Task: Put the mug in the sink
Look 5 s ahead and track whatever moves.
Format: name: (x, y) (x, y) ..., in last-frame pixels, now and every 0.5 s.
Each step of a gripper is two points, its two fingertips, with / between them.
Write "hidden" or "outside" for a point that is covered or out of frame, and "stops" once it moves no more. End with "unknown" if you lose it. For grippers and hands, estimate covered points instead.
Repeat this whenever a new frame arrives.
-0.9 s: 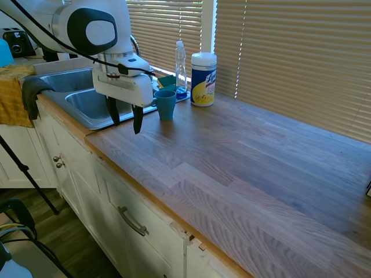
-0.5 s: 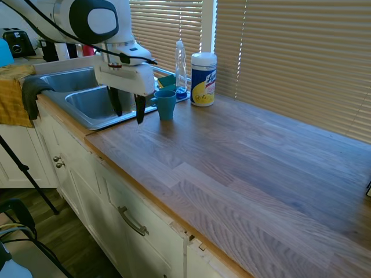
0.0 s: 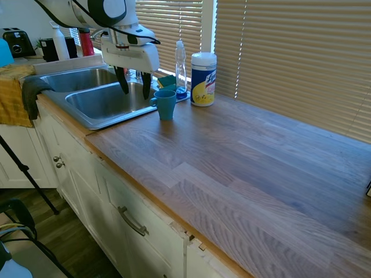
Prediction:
teal mug: (165, 105) (165, 105) (165, 105) (165, 105) (164, 105) (162, 103) (153, 95) (146, 91) (140, 95) (134, 99) (130, 102)
gripper: (147, 99)/(128, 94) (159, 86)/(142, 81) (165, 99)/(150, 94) (165, 105)/(150, 99) (162, 106)/(152, 102) (160, 106)/(157, 104) (156, 103)/(156, 103) (132, 85)/(132, 85) (124, 81)/(124, 81) (123, 96)/(123, 96) (129, 113)/(129, 113)

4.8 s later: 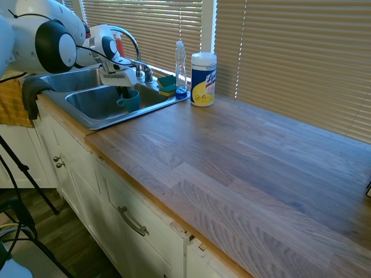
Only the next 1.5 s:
gripper: (127, 104)/(127, 104) (133, 121)/(133, 121) (135, 123)/(135, 123) (138, 120)/(135, 119)

